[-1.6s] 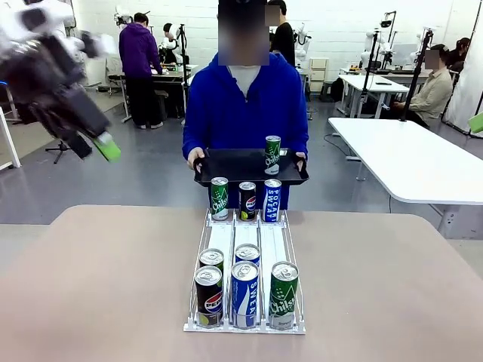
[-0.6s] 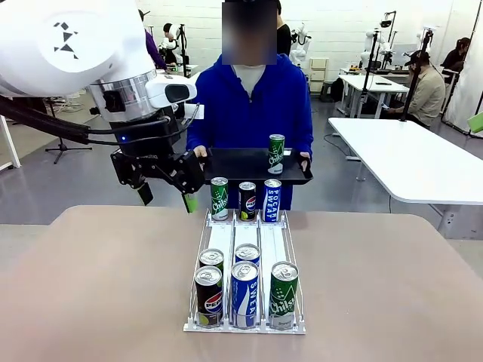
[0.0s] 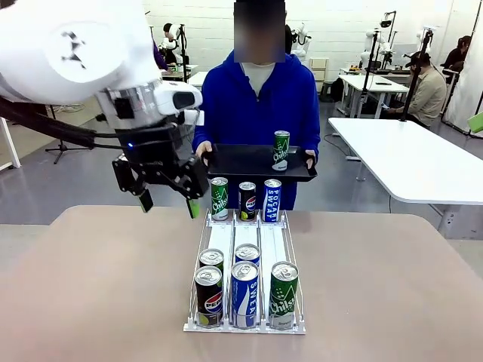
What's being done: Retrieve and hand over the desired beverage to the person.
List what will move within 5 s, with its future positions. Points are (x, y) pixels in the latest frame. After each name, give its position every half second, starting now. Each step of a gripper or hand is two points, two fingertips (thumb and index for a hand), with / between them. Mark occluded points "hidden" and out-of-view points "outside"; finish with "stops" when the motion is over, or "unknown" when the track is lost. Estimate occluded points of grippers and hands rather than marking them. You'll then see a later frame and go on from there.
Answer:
black Pepsi can: (209, 296) (209, 296) (209, 296) (209, 296) (209, 296) (209, 296) (209, 296) (208, 296) (207, 270) (205, 244) (208, 205)
black Pepsi can: (212, 277) (212, 277) (212, 277) (212, 277) (212, 277) (212, 277) (212, 277) (212, 277) (211, 284) (210, 292) (209, 296)
robot's left gripper: (193, 212)/(151, 207) (214, 245)/(167, 244) (224, 254)/(179, 253) (227, 268)/(183, 266) (224, 274)/(181, 271) (223, 278)/(180, 275) (226, 281)/(183, 278) (212, 281)/(204, 280) (212, 281)/(205, 280) (217, 257)/(190, 254) (224, 185)/(193, 181)

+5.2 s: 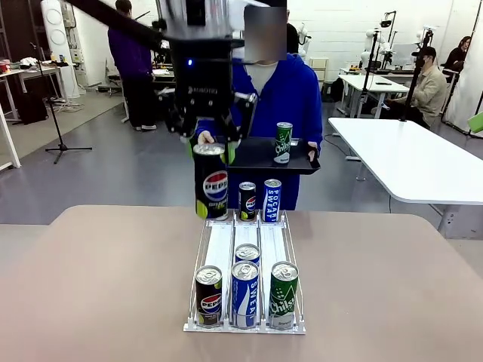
black Pepsi can: (211, 182) (214, 151) (216, 154) (216, 154) (216, 155) (216, 155) (205, 148) (189, 143) (192, 146) (195, 161) (195, 175)
black serving tray: (261, 155) (254, 149) (244, 161) (244, 182) (243, 195) (242, 198) (241, 198) (239, 198) (241, 198) (242, 195) (242, 193)
green Chilsung can: (283, 143) (278, 137) (273, 146) (277, 165) (278, 178) (277, 181) (276, 183) (275, 183) (277, 182) (279, 178) (278, 176)
hand on the left: (212, 141)/(208, 155) (202, 137)/(197, 150) (191, 146)/(186, 158) (179, 166)/(174, 179) (172, 178)/(167, 192) (171, 181)/(165, 195) (171, 181)/(165, 195) (168, 179)/(163, 193) (168, 177)/(164, 192) (170, 175)/(165, 189) (170, 174)/(166, 188)
hand on the right: (309, 143)/(311, 160) (309, 137)/(309, 154) (310, 147)/(308, 161) (314, 162)/(315, 177) (312, 170)/(315, 185) (309, 171)/(313, 186) (308, 172)/(313, 186) (308, 172)/(313, 186) (309, 173)/(315, 186) (311, 170)/(317, 185) (310, 169)/(317, 183)
robot's left gripper: (228, 160)/(197, 156) (231, 130)/(200, 127) (232, 133)/(201, 130) (232, 133)/(201, 130) (232, 133)/(201, 130) (232, 133)/(201, 130) (229, 132)/(198, 129) (201, 127)/(176, 125) (204, 129)/(179, 129) (208, 144)/(184, 143) (208, 159)/(184, 157)

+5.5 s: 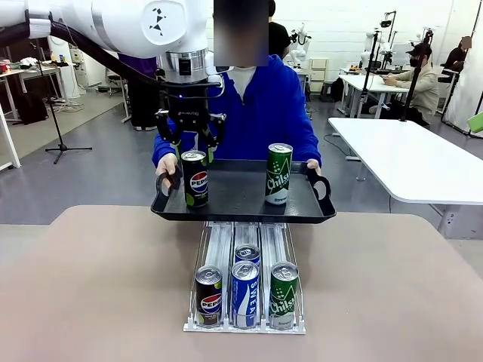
black Pepsi can: (195, 179) (198, 173) (210, 153) (243, 140) (291, 140) (345, 143) (383, 149) (417, 155) (431, 164) (448, 165) (448, 165)
black serving tray: (243, 190) (245, 184) (251, 165) (276, 151) (311, 147) (346, 148) (372, 153) (396, 159) (410, 166) (423, 167) (423, 167)
green Chilsung can: (278, 174) (280, 168) (283, 151) (302, 137) (334, 131) (363, 130) (378, 135) (390, 141) (405, 148) (421, 148) (421, 148)
hand on the left: (172, 173)/(168, 186) (176, 167)/(171, 182) (186, 148)/(183, 162) (214, 139)/(211, 153) (256, 145)/(259, 156) (310, 153)/(312, 161) (360, 163)/(357, 171) (408, 173)/(402, 182) (421, 181)/(416, 190) (438, 180)/(432, 189) (437, 180)/(432, 189)
hand on the right: (310, 167)/(316, 180) (310, 161)/(315, 175) (308, 147)/(315, 159) (313, 135)/(317, 145) (324, 129)/(329, 138) (339, 132)/(344, 134) (349, 139)/(350, 141) (358, 145)/(353, 150) (370, 148)/(368, 153) (382, 149)/(383, 146) (382, 149)/(384, 146)
robot's left gripper: (209, 161)/(183, 159) (214, 156)/(176, 152) (211, 138)/(171, 134) (154, 136)/(114, 130) (125, 150)/(86, 144) (128, 151)/(88, 144) (125, 141)/(86, 137) (44, 92)/(18, 106) (1, 102)/outside stops

